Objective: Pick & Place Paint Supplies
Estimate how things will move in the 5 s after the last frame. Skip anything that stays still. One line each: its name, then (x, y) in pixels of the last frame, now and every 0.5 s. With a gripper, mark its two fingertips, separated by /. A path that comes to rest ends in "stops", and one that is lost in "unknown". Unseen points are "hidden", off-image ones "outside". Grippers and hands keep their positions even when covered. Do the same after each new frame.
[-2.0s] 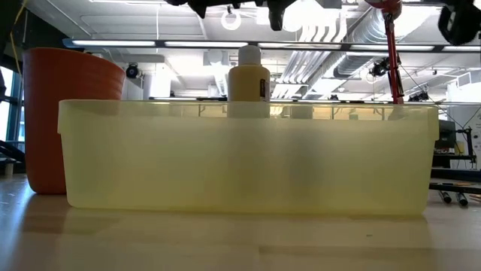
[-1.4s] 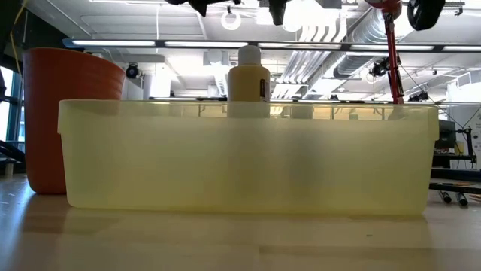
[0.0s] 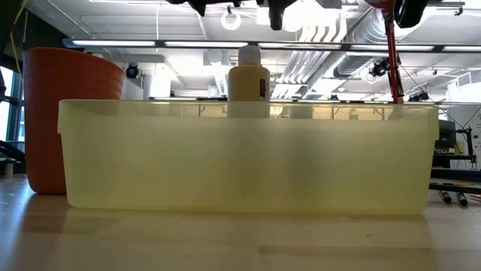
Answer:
white paint bottle with black label: hidden hidden hidden hidden hidden hidden hidden (341, 65) (328, 110) (330, 95) (334, 123)
robot's right gripper: outside outside outside outside outside outside outside (344, 35)/(346, 54) (329, 71)/(332, 85) (334, 47)/(336, 60) (332, 83)/(334, 93)

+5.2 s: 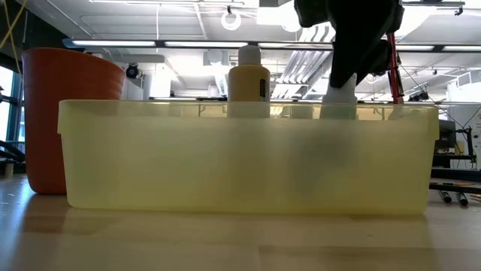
white paint bottle with black label: (336, 134) (341, 146) stops
robot's right gripper: (334, 89)/(336, 98) (334, 108)/(336, 115) (337, 108)/(339, 115) (337, 102)/(338, 116) (330, 58)/(331, 81) outside/(329, 18) outside outside outside outside (350, 2)/(353, 23)

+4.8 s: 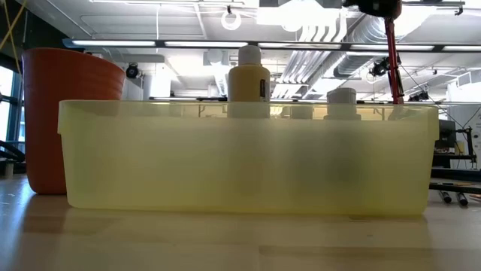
robot's right gripper: outside/(346, 6) (341, 11)/(346, 28) (345, 11)/(344, 26) (320, 39)/(334, 49) (335, 79)/(353, 83) (334, 102)/(351, 106) (336, 119)/(353, 122) (336, 126)/(353, 129) (336, 126)/(353, 128) (335, 134)/(351, 135) (340, 135)/(352, 136)

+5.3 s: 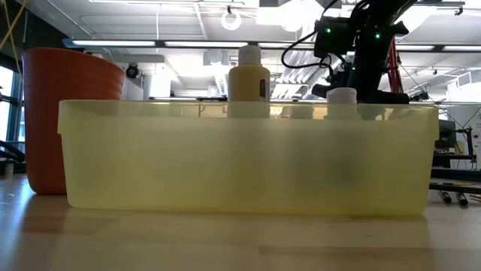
dark green paint bottle: hidden hidden hidden (325, 53) (326, 11) hidden hidden hidden hidden (296, 32) (295, 96)
robot's right gripper: (342, 136)/(351, 136) (342, 135)/(351, 136) (342, 111)/(350, 113) (333, 48)/(339, 55) outside outside outside outside outside outside/(313, 12) (289, 62)/(296, 75)

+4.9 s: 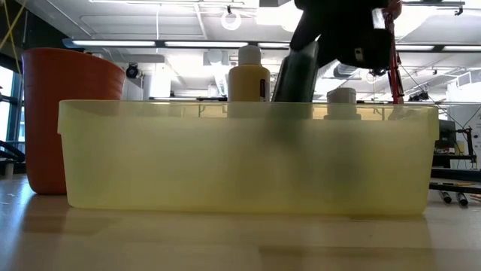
dark green paint bottle: (294, 89) (298, 122) (304, 144) (300, 138) (296, 144) stops
robot's right gripper: (294, 53)/(302, 69) (288, 86)/(295, 96) (304, 100)/(311, 108) (294, 86)/(301, 99) (291, 84)/(298, 98) (304, 80)/(308, 98) (324, 48)/(322, 83) outside outside outside outside/(373, 4)

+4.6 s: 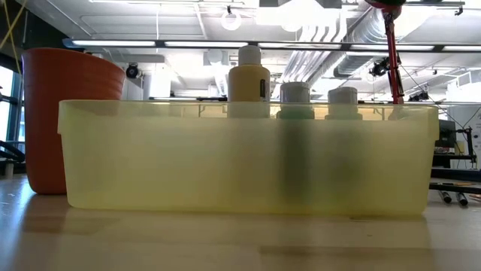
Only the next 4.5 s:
robot's right gripper: outside outside/(376, 8) outside/(375, 12) (364, 24)/(362, 34) (358, 71)/(357, 76) (367, 107)/(361, 110) (373, 154)/(363, 153) (365, 171)/(355, 170) (363, 182)/(354, 181) (364, 186)/(362, 186)

